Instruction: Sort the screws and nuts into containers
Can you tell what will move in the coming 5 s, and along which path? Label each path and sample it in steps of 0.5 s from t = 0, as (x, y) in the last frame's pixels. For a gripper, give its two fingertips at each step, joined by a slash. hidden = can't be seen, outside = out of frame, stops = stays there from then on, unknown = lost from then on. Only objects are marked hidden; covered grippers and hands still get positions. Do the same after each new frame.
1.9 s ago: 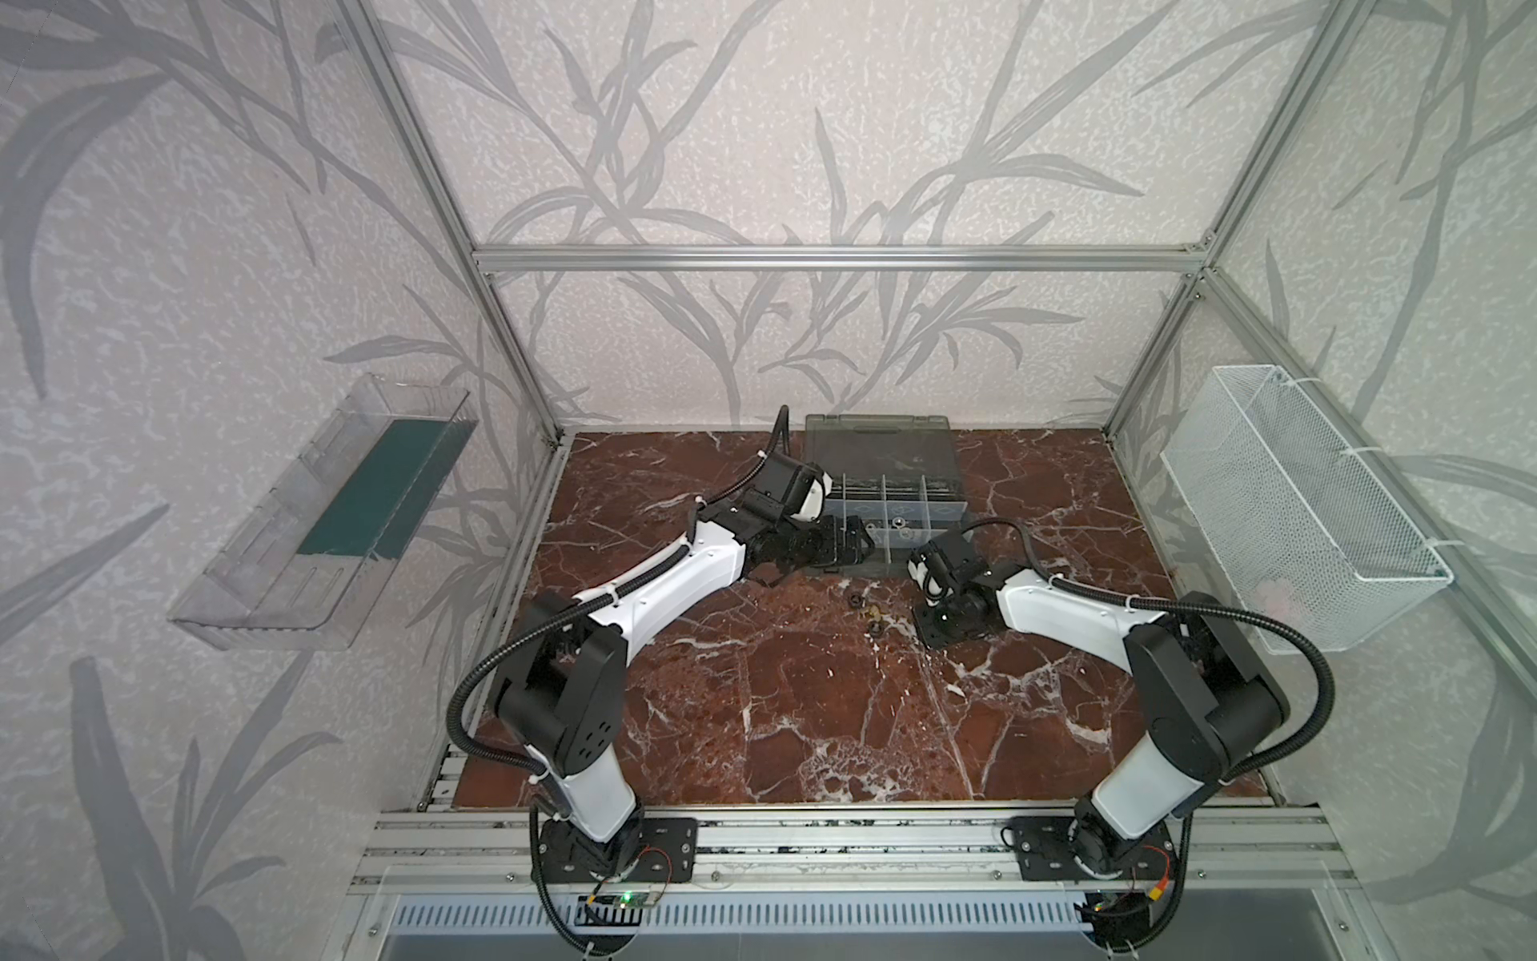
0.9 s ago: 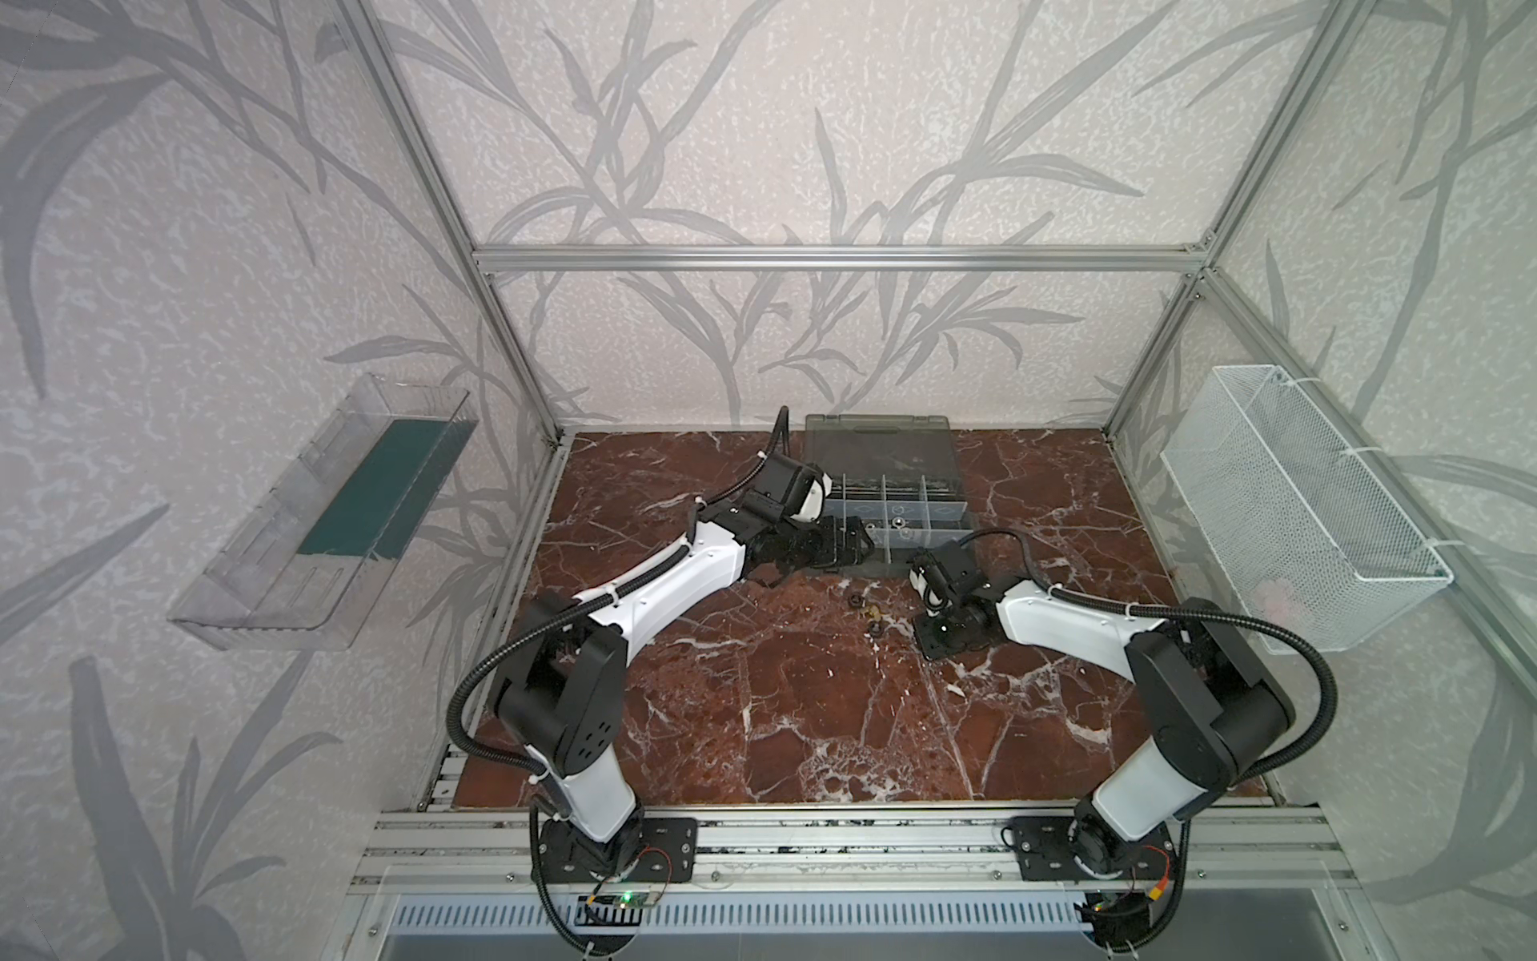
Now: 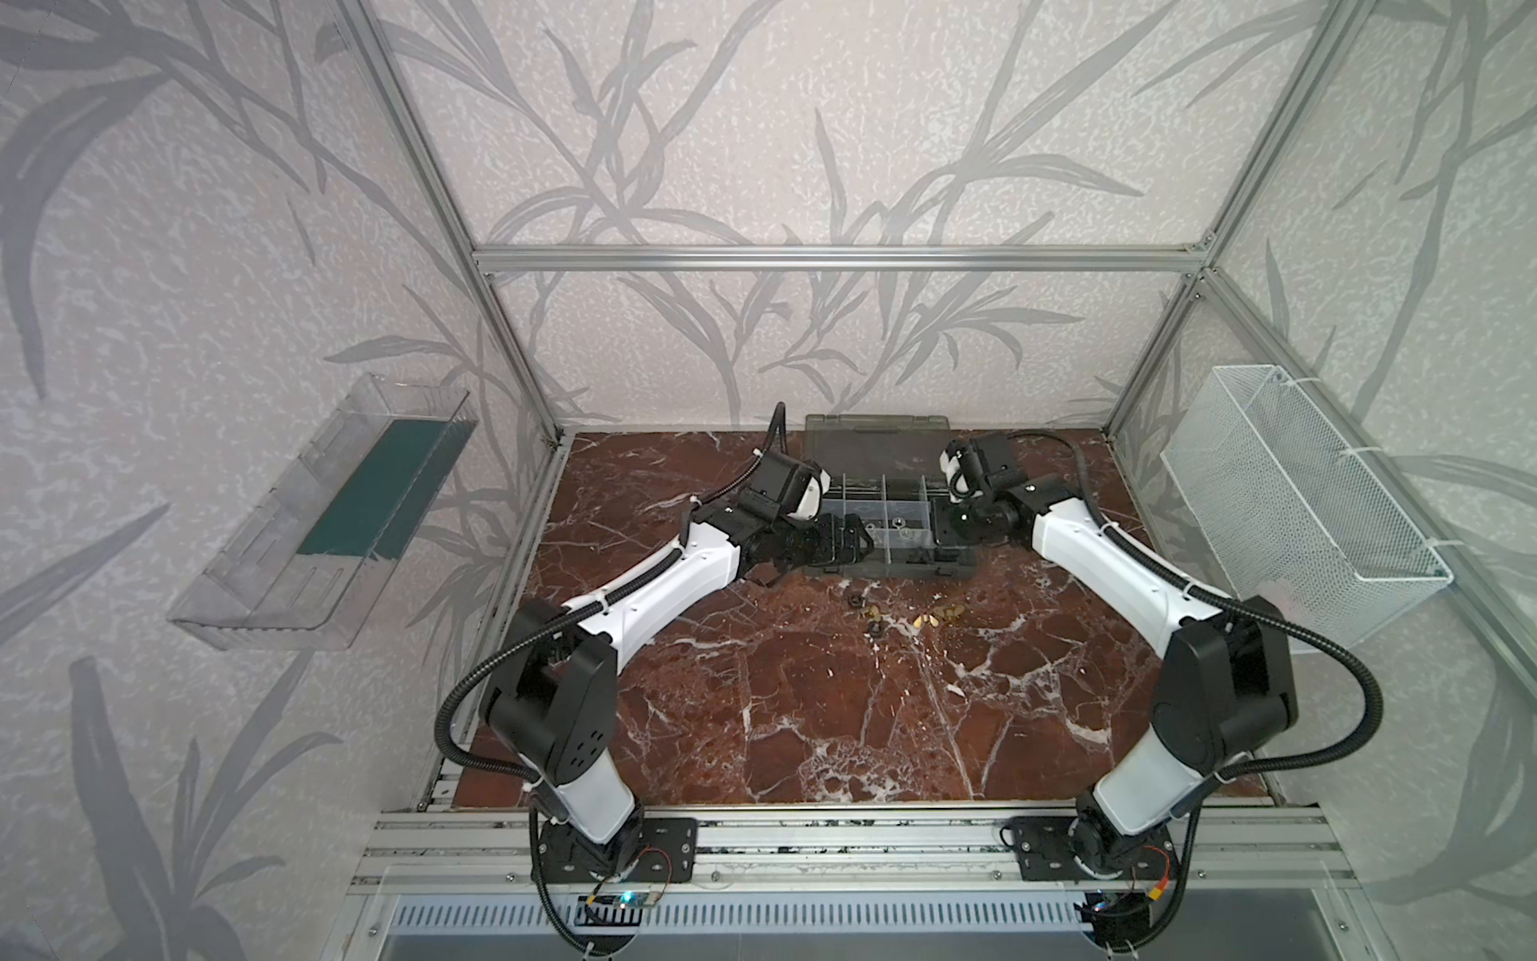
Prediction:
left gripper: (867, 555)/(867, 529) (868, 550)/(867, 523) (869, 545)/(867, 519) (883, 602)/(888, 577) (893, 644)/(905, 622) (890, 644)/(902, 629) (883, 643)/(891, 637) (876, 577)/(884, 572) (846, 514)/(853, 510) (830, 496)/(838, 493) (825, 497)/(840, 489)
right gripper: (951, 533)/(946, 526) (951, 527)/(945, 521) (949, 521)/(941, 513) (957, 552)/(954, 530) (970, 580)/(970, 551) (977, 589)/(977, 560) (976, 589)/(976, 560) (972, 584)/(972, 555) (962, 578)/(964, 551) (949, 579)/(951, 552) (921, 598)/(920, 571)

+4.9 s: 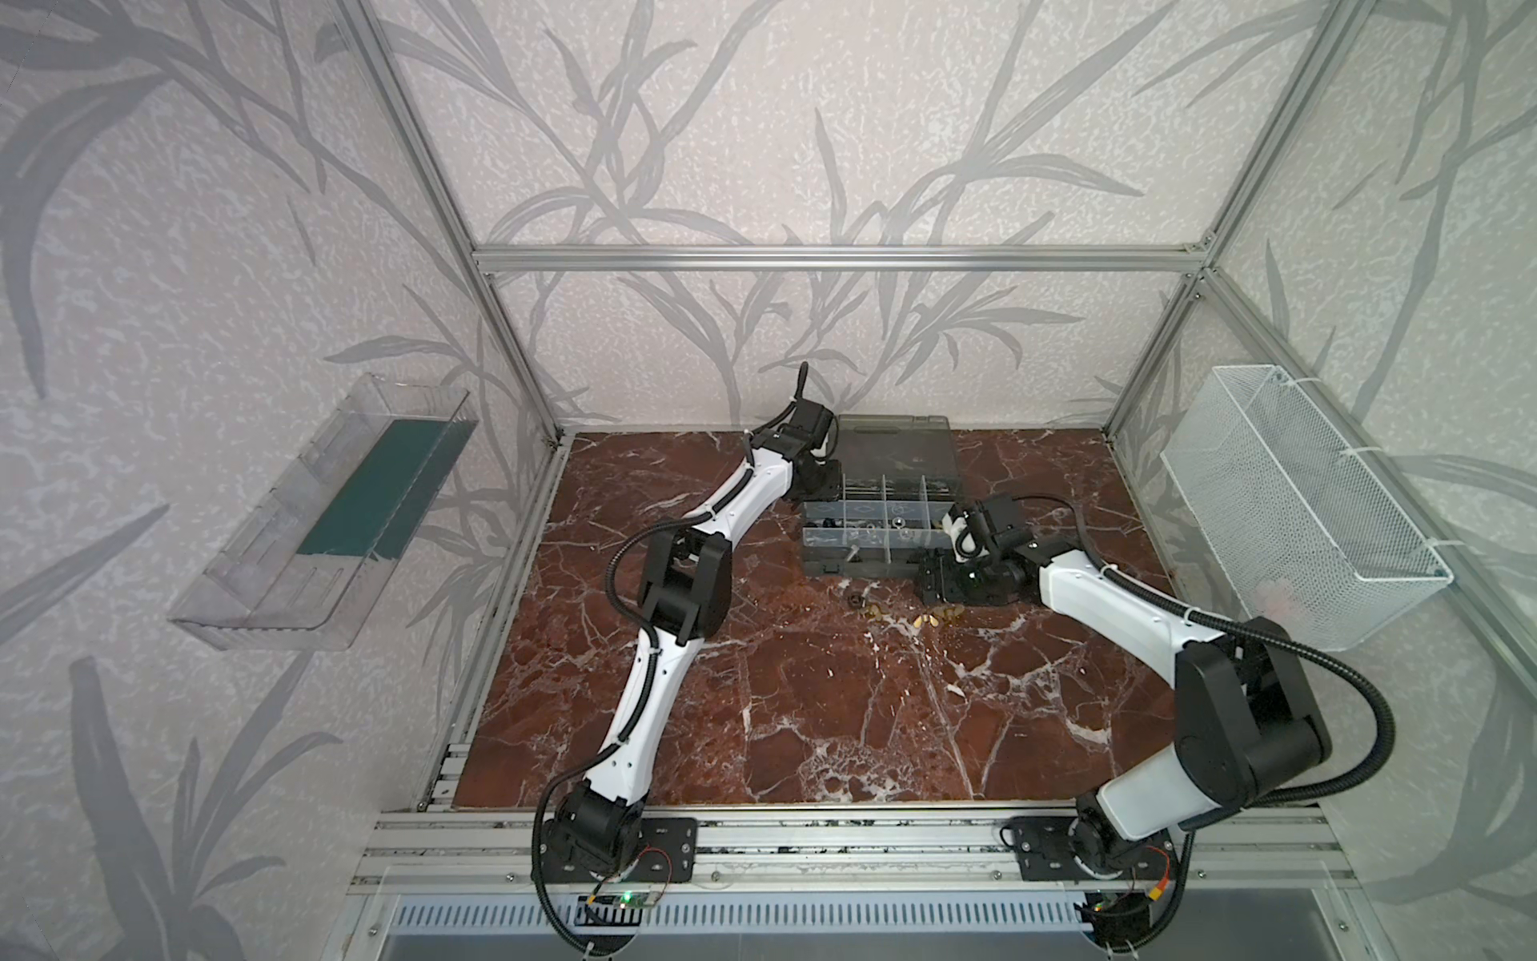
left gripper: (821, 500)/(838, 495) (849, 476)/(851, 450) (887, 546)/(887, 517) (898, 552)/(898, 524) (902, 549)/(902, 520) (897, 556)/(899, 528) (885, 584)/(889, 556) (871, 622)/(881, 598) (857, 612)/(873, 601) (854, 609)/(865, 602) (853, 606)/(860, 601)
right gripper: (917, 596)/(917, 567) (941, 615)/(936, 595) (946, 617)/(942, 608) (950, 614)/(945, 607) (966, 560)/(961, 553) (958, 528)/(953, 521) (946, 520)/(941, 507) (963, 526)/(960, 500) (958, 596)/(958, 567) stops

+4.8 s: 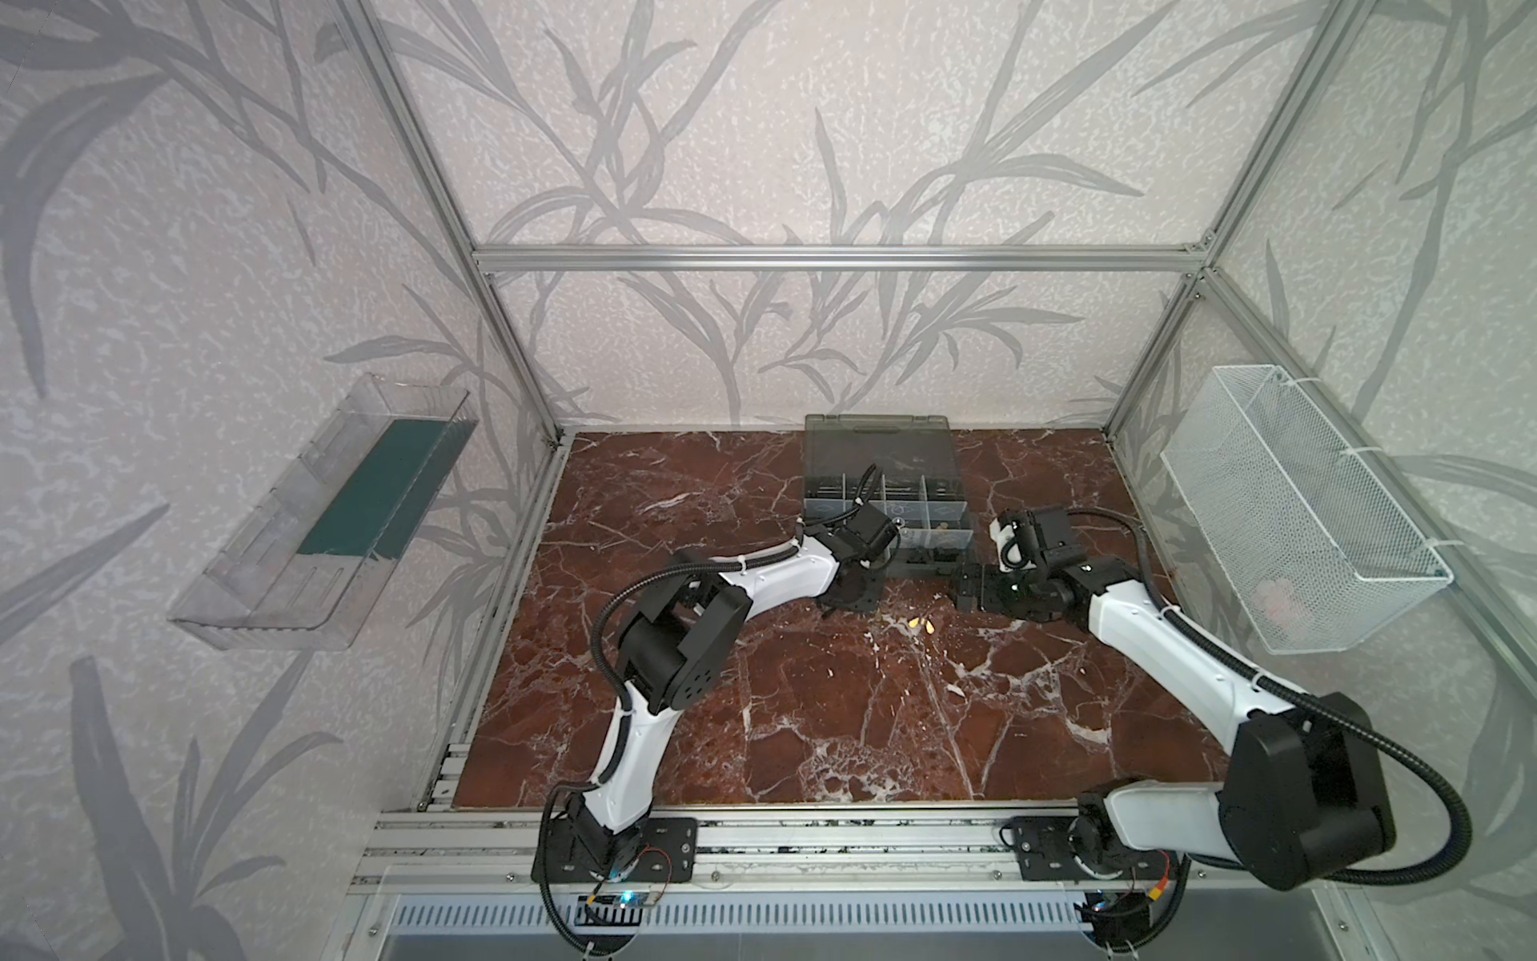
left gripper: (853, 608)/(860, 603) (853, 603)/(860, 598) (833, 473)/(841, 468) (831, 495)/(838, 493) (841, 490)/(845, 466) (839, 499)/(839, 472) (842, 508)/(839, 479) (851, 517)/(846, 488) (854, 522)/(849, 494) (854, 526)/(849, 499) (847, 533)/(842, 506)
right gripper: (953, 603)/(953, 574) (951, 605)/(951, 577) (927, 617)/(927, 589) (910, 632)/(910, 605) (915, 637)/(913, 613) (917, 637)/(911, 620) (917, 635)/(910, 625) (915, 632)/(910, 625) (930, 570)/(925, 563) (941, 525)/(936, 515) (916, 565)/(908, 549)

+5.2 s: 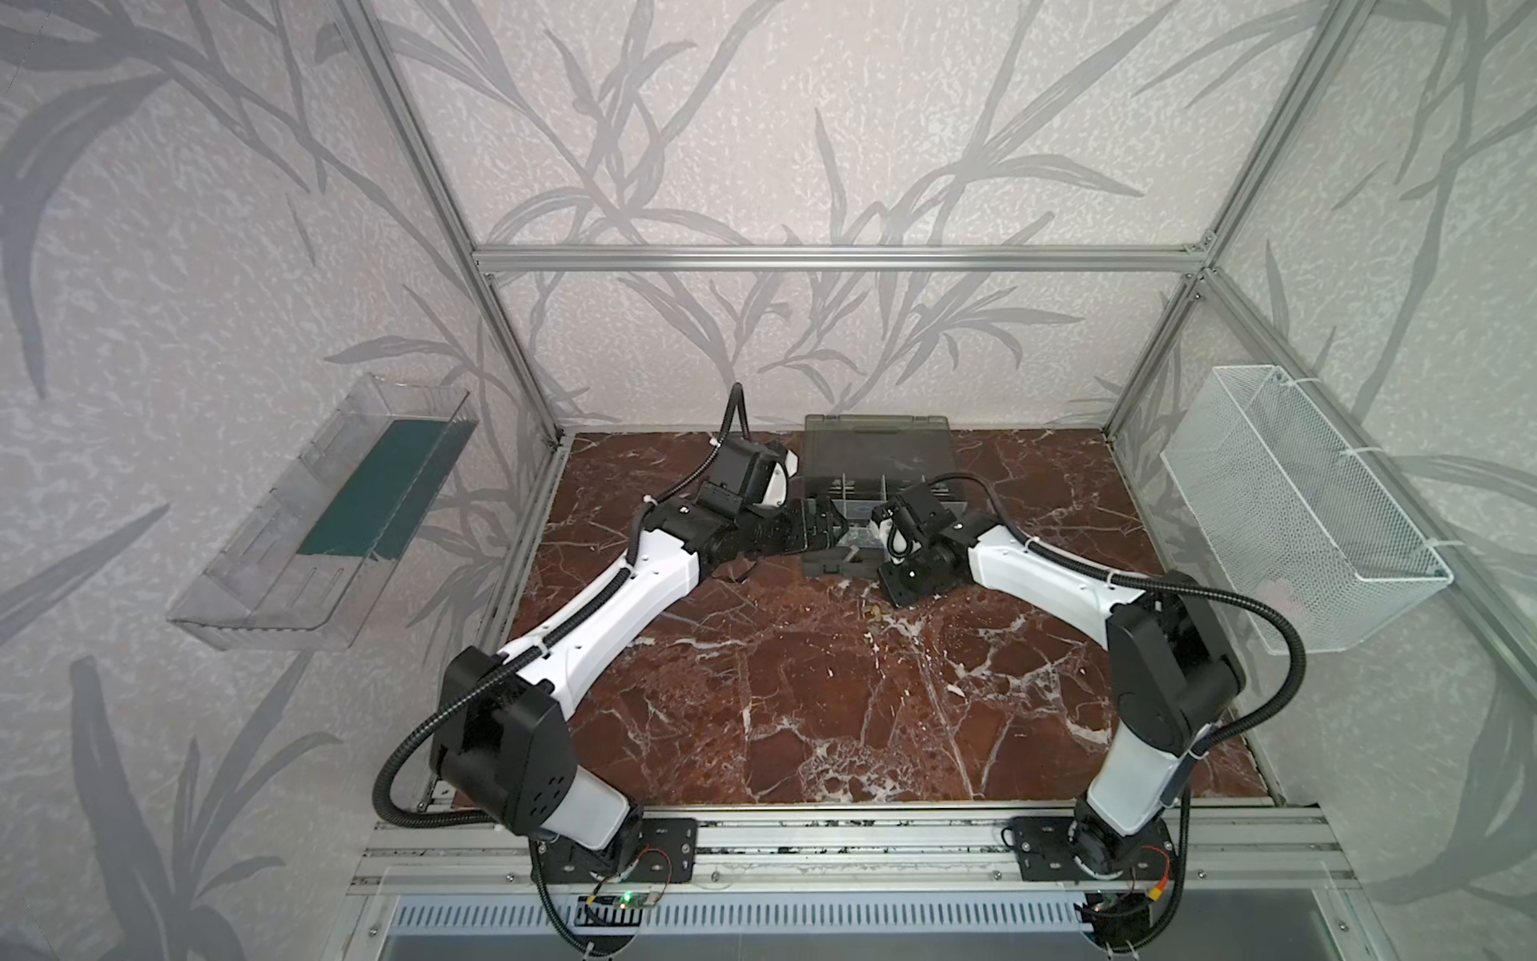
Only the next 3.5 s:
left gripper: (841, 538)/(836, 509) (826, 543)/(821, 514) (826, 543)/(821, 514) (780, 521)/(771, 490) (718, 536)/(706, 505) (675, 570)/(664, 544) (656, 589)/(647, 566) (676, 583)/(666, 563)
right gripper: (891, 603)/(881, 586) (879, 620)/(869, 603) (872, 617)/(867, 610) (905, 536)/(901, 529) (944, 526)/(937, 519) (981, 553)/(982, 534) (999, 580)/(1004, 554) (987, 605)/(992, 583)

